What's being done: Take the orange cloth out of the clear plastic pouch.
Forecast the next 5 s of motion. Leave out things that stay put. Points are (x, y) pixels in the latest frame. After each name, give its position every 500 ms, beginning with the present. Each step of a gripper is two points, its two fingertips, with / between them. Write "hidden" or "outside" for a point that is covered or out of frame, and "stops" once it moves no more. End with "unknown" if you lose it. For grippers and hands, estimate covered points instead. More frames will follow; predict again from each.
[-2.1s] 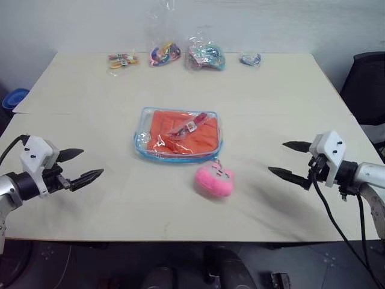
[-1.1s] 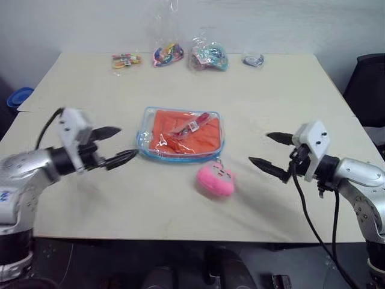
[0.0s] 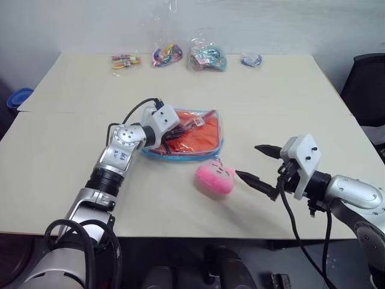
red pen-like item in clear wrapper: (196, 123) (147, 113) (47, 132) (49, 148) (51, 147) (51, 147) (51, 147) (51, 147) (51, 147) (55, 145) (55, 145)
clear plastic pouch with blue trim: (179, 135) (180, 135) (182, 134) (182, 134) (182, 133) (186, 133) (187, 133) (181, 147) (177, 152) stops
orange cloth: (184, 132) (185, 132) (187, 131) (187, 131) (188, 131) (190, 130) (191, 131) (185, 144) (182, 149) stops
pink plush keychain: (215, 178) (215, 178) (217, 179) (217, 179) (218, 179) (219, 178) (219, 178) (223, 189) (224, 194) stops
left gripper: (184, 129)/(185, 131) (137, 118)/(138, 120) (42, 142)/(43, 144) (59, 153)/(63, 159) (118, 116)/(131, 142) (148, 129)/(149, 152) (154, 143)/(154, 150) (148, 160)/(148, 162) (141, 160)/(140, 175) (187, 159)/(181, 180) (229, 182)/(221, 200)
right gripper: (254, 147)/(235, 171) (244, 143)/(229, 170) (224, 144)/(217, 174) (224, 141)/(217, 171) (235, 145)/(226, 174) (243, 150)/(231, 179) (247, 154)/(234, 183) (250, 161)/(240, 191) (251, 164)/(242, 195) (259, 160)/(249, 192) (269, 166)/(257, 198)

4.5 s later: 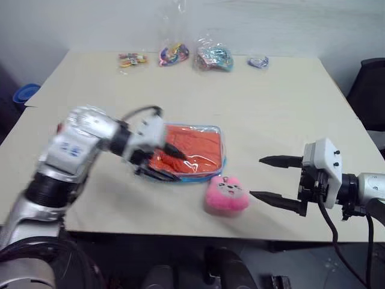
clear plastic pouch with blue trim: (180, 152) (178, 152) (180, 152) (182, 151) (179, 151) (179, 149) (185, 148) (191, 149) (190, 152) stops
orange cloth: (184, 150) (183, 150) (185, 149) (186, 149) (184, 148) (183, 147) (189, 144) (196, 147) (195, 150) stops
pink plush keychain: (227, 194) (227, 194) (216, 193) (203, 191) (201, 194) (199, 196) (170, 189) (122, 182) (113, 180) (118, 188) (115, 186)
left gripper: (187, 159)/(181, 180) (229, 182)/(221, 200) (216, 185)/(210, 197) (200, 185)/(197, 191) (197, 187)/(194, 194) (195, 190)/(192, 196) (165, 183)/(164, 190) (114, 175)/(115, 182) (104, 169)/(107, 182) (125, 163)/(126, 188) (154, 145)/(149, 176)
right gripper: (259, 160)/(249, 192) (269, 166)/(257, 198) (255, 159)/(245, 190) (238, 152)/(231, 181) (222, 155)/(220, 175) (212, 164)/(213, 167) (217, 166)/(218, 170) (225, 170)/(226, 173) (226, 169)/(227, 179) (232, 159)/(229, 183) (239, 150)/(227, 180)

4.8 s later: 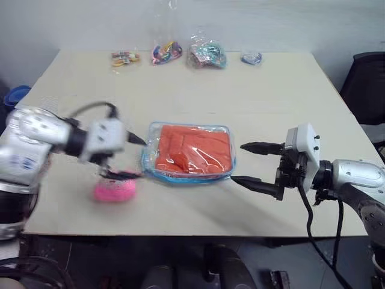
clear plastic pouch with blue trim: (189, 152) (189, 152) (194, 151) (199, 150) (203, 149) (203, 149) (202, 148) (202, 148) (203, 148) (205, 148) (213, 146)
orange cloth: (194, 150) (194, 150) (200, 148) (204, 148) (208, 149) (206, 148) (204, 147) (203, 146) (204, 147) (206, 149) (213, 158)
pink plush keychain: (115, 187) (116, 186) (120, 185) (132, 183) (144, 182) (142, 182) (142, 182) (144, 181) (144, 181) (145, 181) (150, 179)
left gripper: (147, 144)/(143, 176) (164, 146)/(159, 175) (167, 161)/(165, 166) (176, 162)/(176, 165) (186, 162)/(186, 165) (187, 161)/(187, 164) (187, 160)/(188, 163) (187, 159)/(188, 163) (187, 157)/(188, 160) (188, 155)/(189, 159) (194, 149)/(194, 152)
right gripper: (240, 146)/(230, 177) (236, 156)/(222, 184) (241, 163)/(226, 191) (230, 162)/(220, 181) (220, 160)/(214, 172) (216, 154)/(210, 168) (212, 147)/(206, 164) (211, 153)/(208, 161) (211, 158)/(210, 161) (213, 161)/(213, 163) (218, 170)/(218, 173)

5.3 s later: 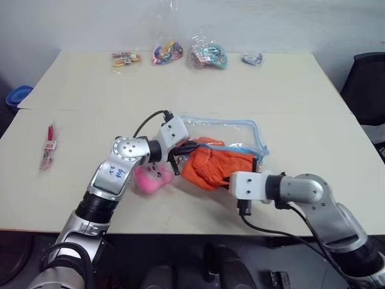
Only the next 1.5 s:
clear plastic pouch with blue trim: (220, 143) (216, 144) (211, 143) (212, 149)
orange cloth: (218, 165) (270, 175) (310, 151) (321, 153)
left gripper: (200, 143)/(200, 146) (190, 155)/(190, 158) (186, 161)/(186, 164) (183, 153)/(181, 173)
right gripper: (223, 179)/(222, 182) (286, 157)/(286, 162) (322, 163)/(321, 166) (329, 163)/(317, 179)

